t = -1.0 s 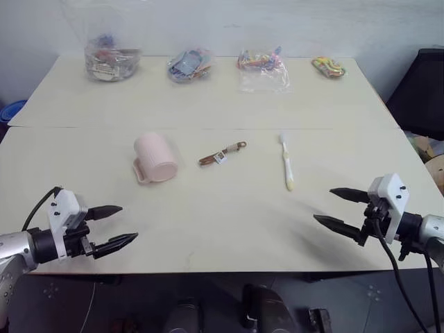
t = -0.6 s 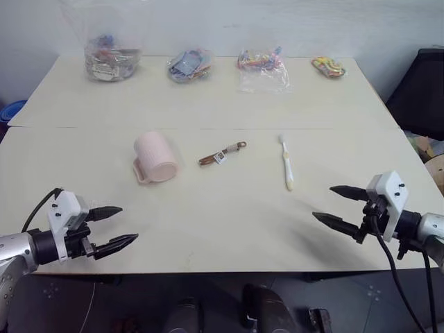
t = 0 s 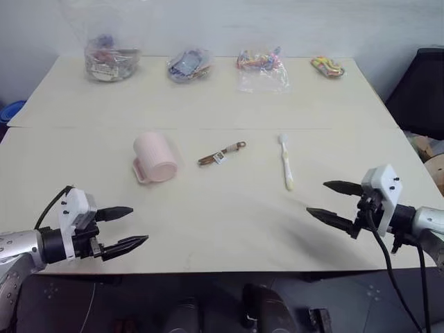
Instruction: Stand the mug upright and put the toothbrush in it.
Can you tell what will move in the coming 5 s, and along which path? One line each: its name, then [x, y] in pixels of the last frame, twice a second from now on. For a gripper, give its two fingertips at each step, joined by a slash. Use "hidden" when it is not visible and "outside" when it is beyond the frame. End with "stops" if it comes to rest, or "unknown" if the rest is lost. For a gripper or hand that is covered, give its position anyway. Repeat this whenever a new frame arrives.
pink mug: [155, 158] [148, 160] [142, 162] [140, 162] [140, 162] [158, 155] [154, 157] [162, 155] [161, 155] [171, 146] [185, 129]
brown keychain strap with tag: [222, 153] [216, 154] [210, 155] [203, 159] [206, 158] [341, 147] [364, 187] [379, 201] stops
white and yellow toothbrush: [287, 162] [280, 161] [275, 160] [274, 160] [273, 160] [290, 162] [285, 161] [293, 164] stops
left gripper: [133, 210]/[148, 237] [136, 166]/[149, 198] [144, 163]/[158, 194] [142, 162]/[159, 191] [144, 155]/[160, 185] [198, 152]/[209, 185] [206, 159]/[214, 192] [121, 160]/[119, 165] [140, 157]/[141, 162] [154, 146]/[155, 152] [166, 129]/[167, 134]
right gripper: [323, 183]/[306, 209] [247, 134]/[237, 164] [223, 146]/[217, 160] [219, 151]/[215, 157] [223, 150]/[221, 154] [362, 153]/[359, 157] [366, 184]/[364, 188] [274, 154]/[266, 182] [262, 152]/[254, 180] [264, 149]/[253, 178] [271, 148]/[257, 179]

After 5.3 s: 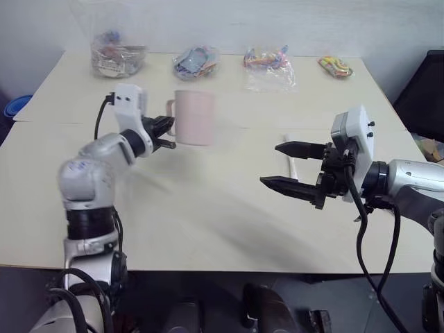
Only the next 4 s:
pink mug: [193, 118] [197, 144] [192, 155] [185, 158] [177, 159] [168, 160] [167, 160] [166, 160] [169, 160]
brown keychain strap with tag: [375, 200] [375, 200] hidden hidden hidden [354, 181] [351, 180] [349, 179] [352, 180]
white and yellow toothbrush: [291, 163] [291, 163] [289, 163] [284, 161] [265, 150] [219, 110] [191, 121] [163, 132] [149, 142]
left gripper: [173, 118]/[173, 123] [176, 144]/[179, 148] [162, 147]/[173, 165] [169, 145]/[176, 179] [167, 144]/[171, 179] [137, 142]/[145, 171] [123, 137]/[137, 164] [109, 131]/[128, 158] [101, 132]/[121, 157]
right gripper: [275, 147]/[259, 179] [279, 147]/[262, 176] [289, 148]/[269, 167] [288, 146]/[268, 155] [265, 136]/[252, 140] [212, 96]/[206, 99] [193, 91]/[179, 96] [175, 86]/[153, 92] [184, 89]/[165, 103]

